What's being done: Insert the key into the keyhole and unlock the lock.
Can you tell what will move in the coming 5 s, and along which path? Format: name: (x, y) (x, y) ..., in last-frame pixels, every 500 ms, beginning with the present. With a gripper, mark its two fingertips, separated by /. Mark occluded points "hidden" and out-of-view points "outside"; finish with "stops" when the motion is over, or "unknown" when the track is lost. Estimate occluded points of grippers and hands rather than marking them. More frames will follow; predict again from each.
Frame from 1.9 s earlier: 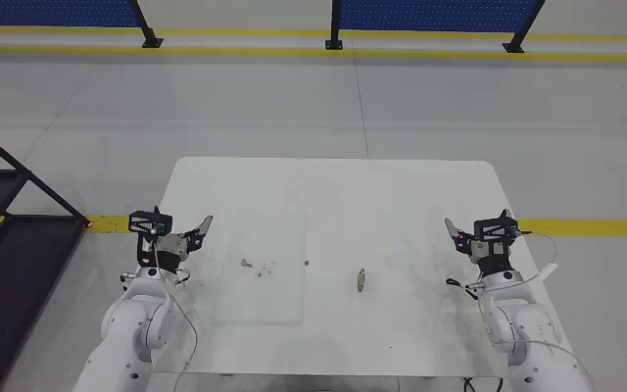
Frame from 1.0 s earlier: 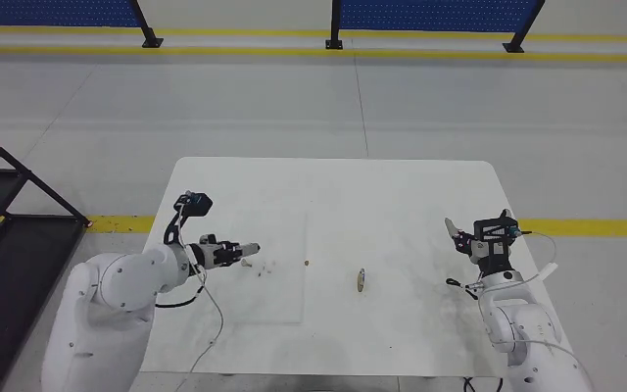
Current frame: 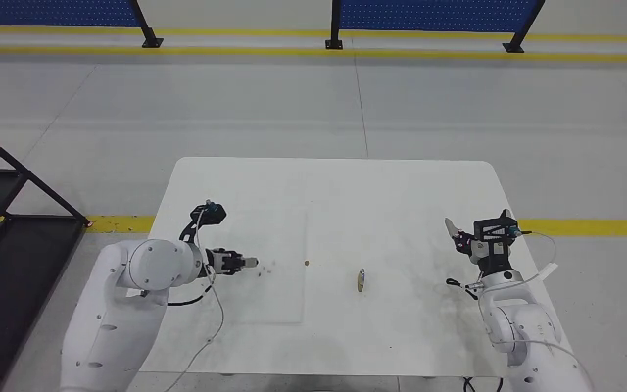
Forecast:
small silver key: hidden (246, 264) (246, 263) (246, 260) (247, 257) (233, 260) (220, 262) (215, 264) stops
robot's left gripper: (222, 261)/(260, 262) (233, 265)/(256, 266) (237, 263)/(256, 265) (247, 264)/(248, 264) (247, 257)/(248, 257) (230, 267)/(230, 267) (210, 265)/(210, 265) stops
robot's right gripper: (442, 220)/(505, 213) (442, 220)/(505, 213) (442, 220)/(505, 213) (442, 220)/(505, 213) (442, 220)/(505, 213) (442, 220)/(505, 213) (442, 220)/(505, 213) (442, 220)/(505, 213) (406, 206)/(473, 184) (357, 240)/(414, 198) (342, 243)/(398, 207)

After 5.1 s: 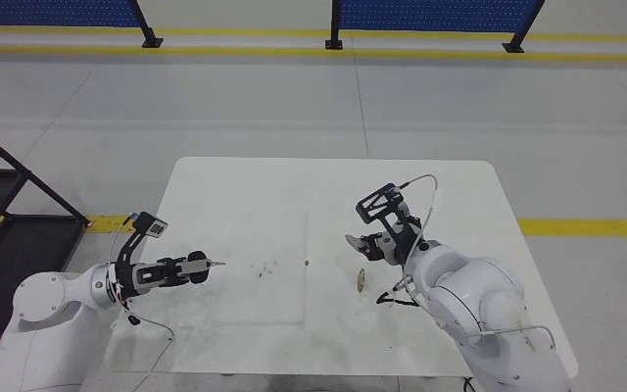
brass padlock: (361, 280) (361, 280) (361, 280) hidden hidden hidden hidden hidden hidden (298, 279) (295, 275)
robot's right gripper: (342, 243)/(398, 207) (328, 267)/(384, 229) (322, 278)/(374, 241) (336, 291)/(384, 255) (336, 302)/(381, 265) (338, 303)/(372, 274) (342, 299)/(366, 279) (348, 294)/(363, 283) (346, 282)/(347, 281) (290, 285)/(290, 284) (282, 282)/(282, 283)

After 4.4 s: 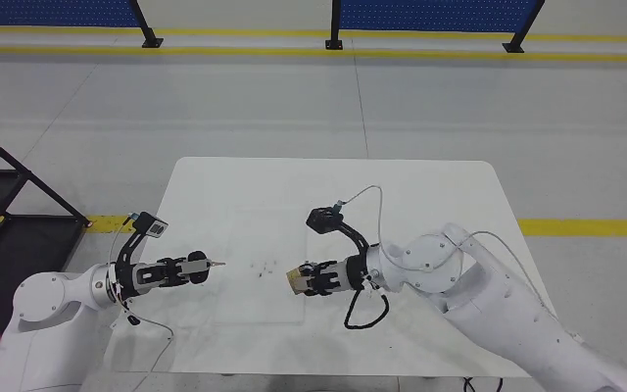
small silver key: (215, 264) (215, 264) (215, 264) (215, 264) (215, 264) (236, 270) (259, 264) (275, 258) (284, 255) (289, 254) (289, 253)
brass padlock: (299, 279) (296, 276) (292, 272) (289, 269) (307, 258) stops
robot's left gripper: (211, 264)/(210, 264) (211, 264)/(210, 264) (211, 264)/(210, 264) (211, 264)/(210, 264) (211, 264)/(210, 264) (223, 270)/(223, 270) (260, 266)/(260, 266) (269, 258)/(269, 258) (282, 256)/(282, 256) (286, 255)/(286, 255) (286, 254)/(286, 254)
robot's right gripper: (296, 286)/(297, 285) (284, 284)/(284, 284) (279, 277)/(279, 277) (283, 270)/(283, 270) (304, 256)/(304, 256) stops

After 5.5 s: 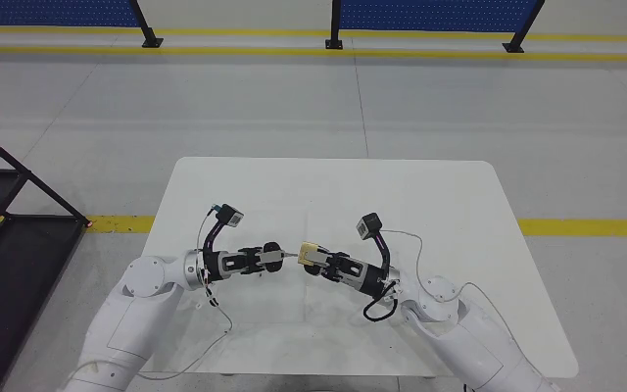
small silver key: (287, 255) (289, 254) (291, 252) (291, 252) (279, 254) (274, 255) (274, 258) (265, 245) (265, 238) (265, 247) (266, 249)
robot's left gripper: (284, 255)/(284, 255) (286, 255)/(286, 255) (287, 252)/(287, 252) (288, 253)/(288, 253) (270, 257)/(270, 257) (268, 256)/(268, 256) (274, 261)/(274, 261) (263, 246)/(263, 246) (264, 241)/(264, 241) (262, 249)/(262, 250) (263, 246)/(263, 247)

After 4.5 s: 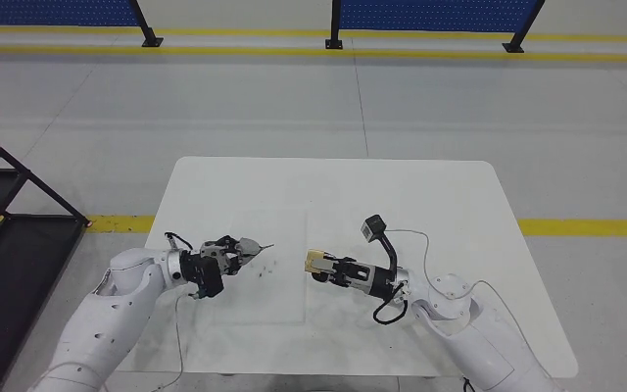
small silver key: (265, 247) (266, 249) (267, 251) (268, 255) (271, 263) (274, 270) (278, 272) (282, 271) stops
brass padlock: (317, 263) (317, 263) (317, 263) (317, 263) (315, 265) (310, 270) (304, 276) stops
robot's left gripper: (262, 249)/(262, 250) (263, 246)/(263, 247) (269, 246)/(269, 246) (265, 255)/(266, 255) (266, 256)/(266, 256) (271, 273)/(271, 273) (274, 273)/(275, 273) (278, 272)/(278, 272) stops
robot's right gripper: (311, 263)/(311, 264) (311, 263)/(311, 264) (311, 263)/(311, 264) (311, 263)/(311, 264) (311, 263)/(311, 264) (302, 274)/(302, 275) (297, 278)/(297, 278) stops

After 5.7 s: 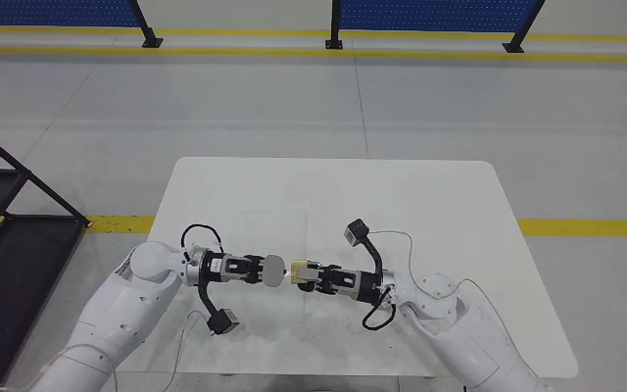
robot's left gripper: (287, 273)/(287, 273) (292, 273)/(292, 273) (277, 246)/(271, 267) (270, 230)/(268, 277) (268, 215)/(267, 281) (261, 204)/(271, 256) (265, 210)/(273, 259) (262, 231)/(270, 245) (268, 255)/(272, 265) (272, 264)/(267, 264) (277, 277)/(267, 278)

